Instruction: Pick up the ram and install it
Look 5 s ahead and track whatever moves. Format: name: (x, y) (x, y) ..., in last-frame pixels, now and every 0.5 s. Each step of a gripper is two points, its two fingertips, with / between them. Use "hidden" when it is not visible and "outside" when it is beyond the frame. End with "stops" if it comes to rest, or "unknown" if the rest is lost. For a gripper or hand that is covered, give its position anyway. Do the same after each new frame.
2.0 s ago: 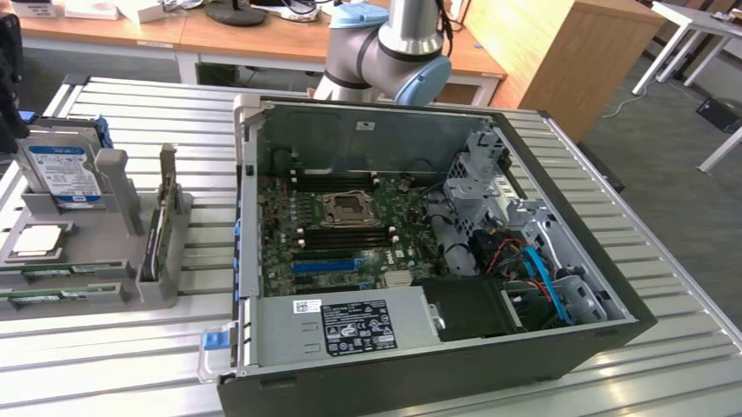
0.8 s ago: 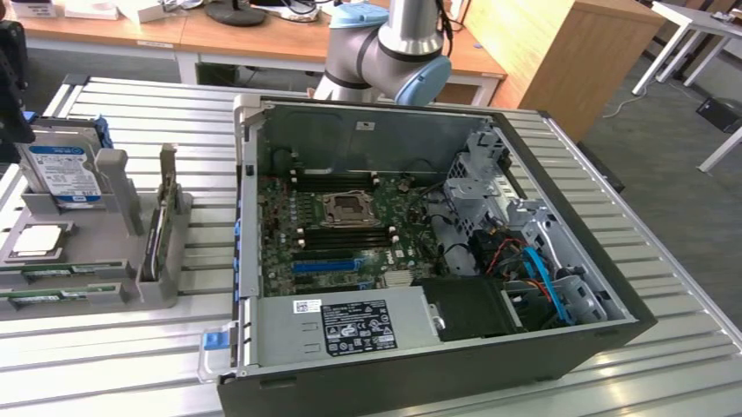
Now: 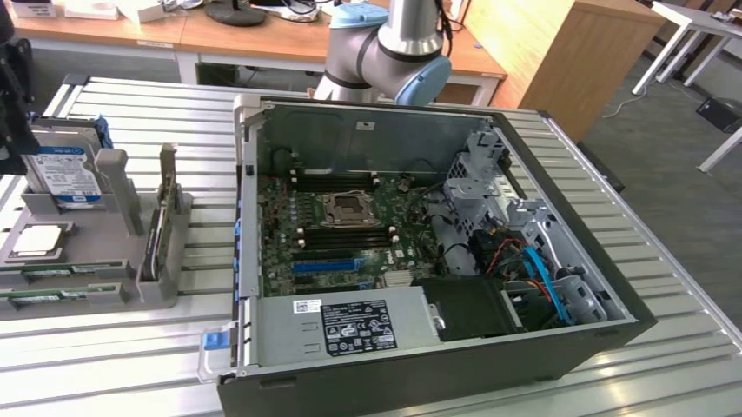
black robot gripper: (15, 174)/(30, 153) (18, 180)/(34, 159) (20, 186)/(36, 165) (22, 189)/(38, 168) (23, 191)/(38, 170) (25, 194)/(40, 174) (27, 199)/(42, 179) (30, 204)/(45, 183) (32, 208)/(46, 187) (33, 212)/(47, 191) (35, 215)/(49, 195)

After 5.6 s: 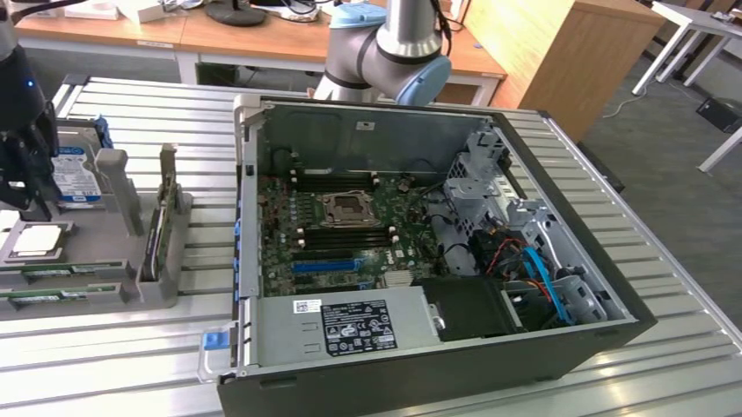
black robot gripper: (37, 220)/(50, 199) (34, 227)/(48, 206) (31, 234)/(46, 212) (28, 241)/(42, 218) (27, 244)/(41, 221) (27, 246)/(42, 224) (29, 249)/(43, 227) (30, 253)/(44, 231) (32, 257)/(45, 234) (34, 260)/(46, 237) (35, 262)/(47, 239)

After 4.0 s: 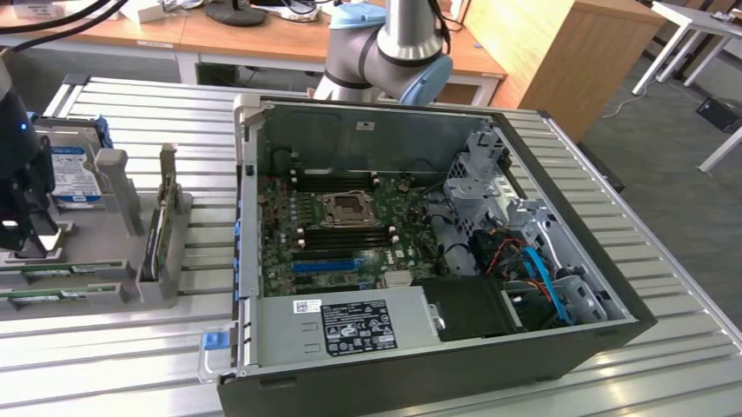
black robot gripper: (32, 257)/(45, 234) (34, 260)/(46, 237) (35, 262)/(47, 239) (36, 266)/(48, 243) (39, 275)/(51, 251) (39, 275)/(51, 252) (40, 277)/(52, 254) (43, 281)/(54, 258) (45, 284)/(56, 262) (47, 288)/(59, 266) (49, 291)/(60, 268)

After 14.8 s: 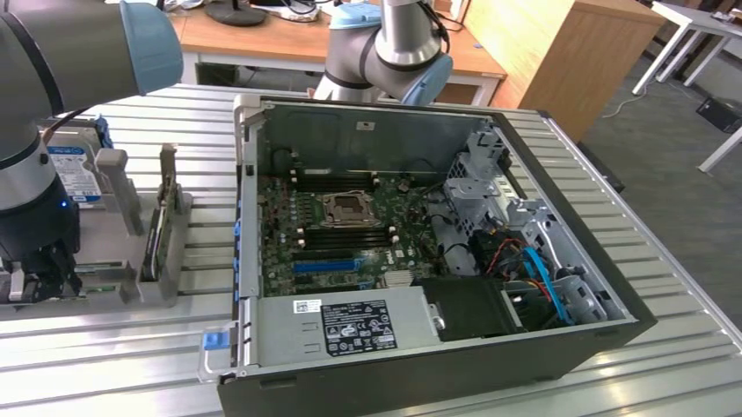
green RAM stick: (58, 294) (57, 293) (56, 291) (55, 290) (50, 283) (45, 274) (39, 265) (34, 252) (28, 239) (22, 227) (17, 214)
black robot gripper: (65, 295)/(67, 290) (64, 294)/(66, 288) (63, 292)/(65, 287) (62, 291)/(64, 285) (56, 283)/(59, 277) (50, 273)/(53, 267) (44, 263)/(47, 257) (36, 251)/(40, 246) (27, 238)/(31, 232) (19, 224)/(23, 219) (13, 211)/(16, 206)

